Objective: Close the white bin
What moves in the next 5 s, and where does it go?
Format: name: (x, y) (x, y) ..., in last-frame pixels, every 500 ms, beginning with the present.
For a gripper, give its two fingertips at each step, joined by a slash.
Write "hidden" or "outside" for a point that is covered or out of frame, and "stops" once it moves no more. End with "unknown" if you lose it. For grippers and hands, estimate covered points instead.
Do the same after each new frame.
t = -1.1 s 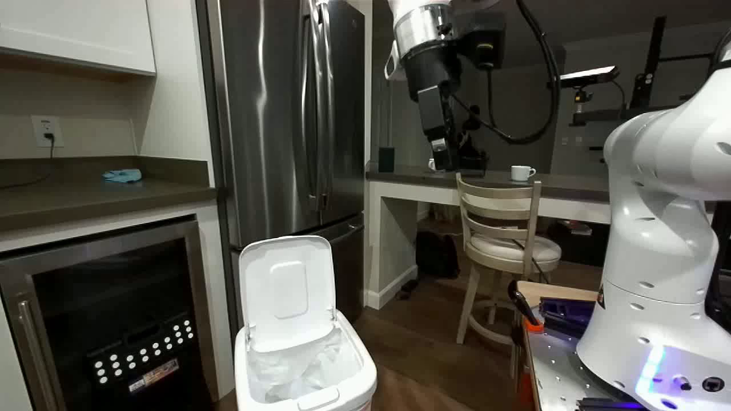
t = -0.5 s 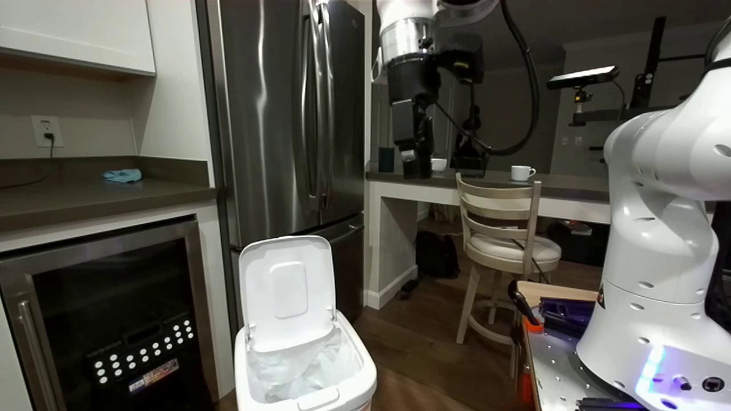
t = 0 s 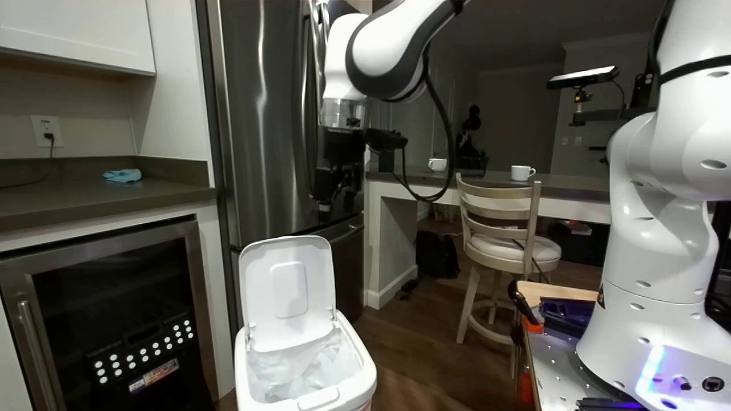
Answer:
white bin lid: (288, 290) (288, 290) (288, 290) (288, 290) (288, 290) (289, 293) (291, 297) (293, 301) (296, 319) (299, 338) (302, 355)
black robot gripper: (324, 216)/(346, 207) (289, 224)/(309, 215) (276, 225)/(288, 220) (278, 226)/(283, 225) (285, 233)/(289, 232) (293, 244)/(298, 243) (303, 258)/(307, 256) (312, 271)/(317, 270) (318, 302)/(322, 301) (322, 336)/(327, 334) (327, 364)/(331, 363)

